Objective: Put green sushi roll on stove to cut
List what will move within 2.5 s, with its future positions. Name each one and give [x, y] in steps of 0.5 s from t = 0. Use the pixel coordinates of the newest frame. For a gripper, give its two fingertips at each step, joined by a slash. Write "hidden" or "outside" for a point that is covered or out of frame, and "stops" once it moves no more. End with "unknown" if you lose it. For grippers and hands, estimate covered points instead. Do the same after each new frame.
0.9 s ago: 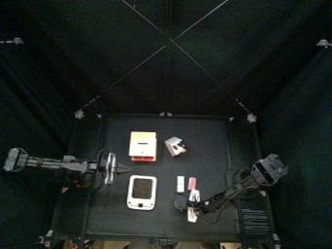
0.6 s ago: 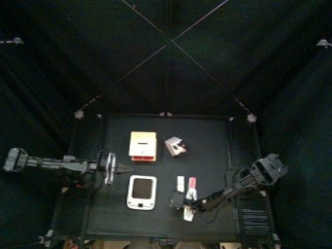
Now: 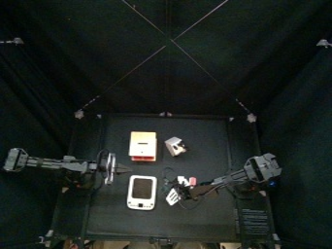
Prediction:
green sushi roll: [165, 186] [157, 181] [152, 184] [151, 185] stops
robot's right gripper: [164, 196]/[170, 189] [155, 185]/[163, 183] [150, 186]/[157, 186] [151, 187]/[158, 188] [149, 187]/[157, 189] [147, 188]/[156, 190]

